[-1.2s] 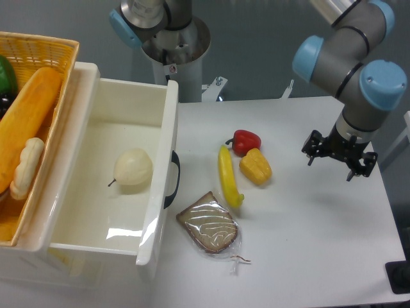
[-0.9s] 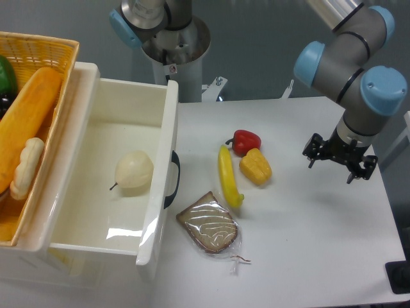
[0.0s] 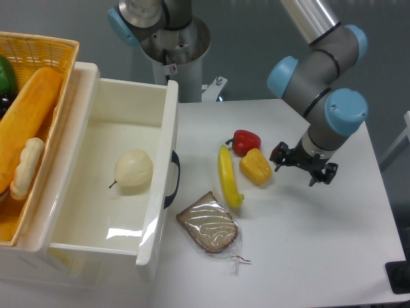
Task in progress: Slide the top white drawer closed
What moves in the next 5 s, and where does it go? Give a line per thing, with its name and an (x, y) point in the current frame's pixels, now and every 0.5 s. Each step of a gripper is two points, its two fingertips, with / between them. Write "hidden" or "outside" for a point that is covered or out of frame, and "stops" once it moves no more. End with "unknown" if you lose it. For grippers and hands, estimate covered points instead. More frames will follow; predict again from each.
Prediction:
top white drawer: (117, 169) (117, 169) (117, 169) (117, 169) (117, 169) (117, 169) (110, 168) (102, 168) (94, 167) (85, 167) (79, 167)
pale pear: (133, 168) (134, 169) (134, 169) (133, 168) (133, 168) (133, 168) (123, 166) hidden hidden hidden hidden
gripper: (309, 181)/(277, 168) (288, 188)/(264, 181) (244, 186)/(243, 186) (214, 179)/(212, 179) (193, 180)/(190, 180) (186, 178)/(183, 177) (174, 177)/(171, 176) (157, 174)/(154, 173) (134, 174)/(130, 173) (115, 173)/(111, 172) (113, 174)/(109, 173)

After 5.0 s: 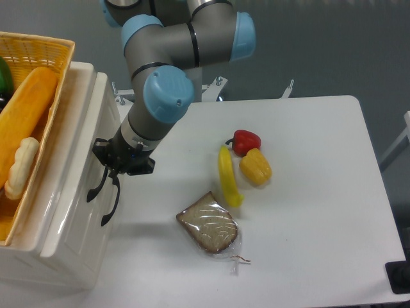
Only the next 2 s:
gripper: (113, 174)/(109, 173) (204, 179)/(179, 174) (296, 164)/(257, 164) (371, 159)/(331, 155) (380, 158)/(344, 144)

